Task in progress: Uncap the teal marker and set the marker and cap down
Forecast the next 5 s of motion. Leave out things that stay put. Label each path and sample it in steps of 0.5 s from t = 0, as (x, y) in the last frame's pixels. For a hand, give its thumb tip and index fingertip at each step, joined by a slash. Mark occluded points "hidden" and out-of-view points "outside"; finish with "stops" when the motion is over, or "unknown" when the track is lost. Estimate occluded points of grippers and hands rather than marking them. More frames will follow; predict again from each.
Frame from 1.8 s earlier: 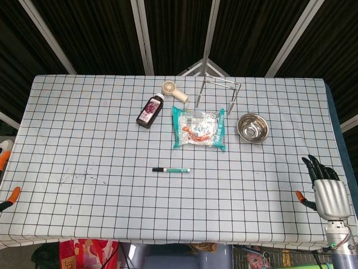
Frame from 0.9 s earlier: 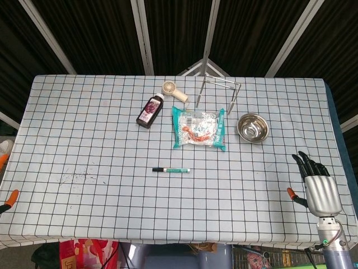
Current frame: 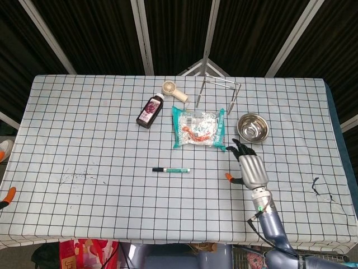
teal and white marker: (176, 170) (176, 170) (176, 170) (176, 170) (176, 170) (176, 170) (175, 170) (175, 169) (177, 167) (178, 164) (166, 162)
black marker cap: (158, 169) (158, 169) (158, 169) (158, 169) (158, 170) (158, 171) (157, 171) (157, 169) (157, 167) (156, 164) (142, 161)
left robot hand: (13, 188)/(3, 152) (11, 188)/(1, 153) (9, 187)/(0, 153) (8, 187)/(0, 152) (9, 186)/(0, 152) (11, 186)/(2, 151) (13, 186)/(4, 150) (14, 186)/(5, 151) (25, 183)/(18, 150) (58, 179)/(56, 151) (81, 175)/(81, 152)
right robot hand: (227, 174)/(227, 149) (192, 177)/(190, 159) (177, 177)/(175, 163) (178, 175)/(178, 164) (179, 173)/(180, 166) (179, 173)/(180, 167) (179, 173)/(179, 167) (178, 172)/(179, 166) (180, 170)/(181, 163) (183, 168)/(184, 160) (170, 165)/(172, 158)

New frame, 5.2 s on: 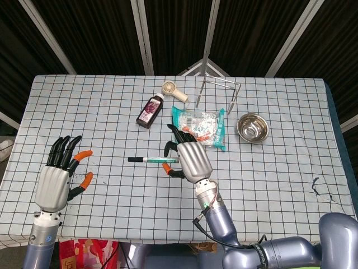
teal and white marker: (160, 160) (156, 161) (153, 163) (154, 163) (157, 163) (158, 163) (159, 163) (159, 163) (166, 161) (184, 165) (189, 177)
black marker cap: (135, 160) (131, 161) (128, 163) (129, 163) (132, 162) (134, 162) (134, 161) (130, 162) (119, 163) (95, 169) (105, 172)
left robot hand: (91, 173)/(91, 152) (97, 169)/(98, 153) (117, 168)/(119, 155) (125, 167)/(127, 157) (130, 166)/(131, 158) (132, 166)/(133, 160) (130, 165)/(130, 159) (127, 165)/(127, 159) (115, 165)/(115, 160) (91, 172)/(91, 167) (102, 175)/(102, 170)
right robot hand: (164, 164)/(166, 156) (160, 165)/(161, 158) (157, 165)/(158, 159) (159, 166)/(160, 159) (161, 166)/(162, 159) (163, 166)/(164, 159) (164, 166)/(165, 159) (165, 166)/(166, 159) (173, 164)/(174, 157) (190, 169)/(192, 162) (195, 180)/(196, 174)

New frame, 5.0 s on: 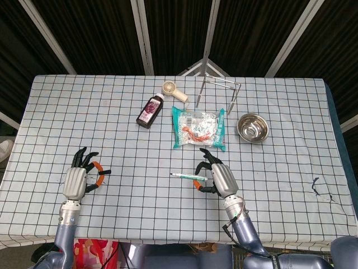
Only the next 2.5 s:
black marker cap: (105, 172) (111, 170) (114, 171) stops
left robot hand: (102, 175)/(102, 170) (108, 175)/(104, 154) (84, 176)/(76, 148) (46, 183)/(35, 154) (43, 184)/(31, 154) (32, 183)/(20, 154)
right robot hand: (195, 180)/(196, 174) (197, 180)/(198, 174) (197, 178)/(199, 172) (197, 178)/(199, 172) (198, 180)/(199, 157) (253, 168)/(255, 148)

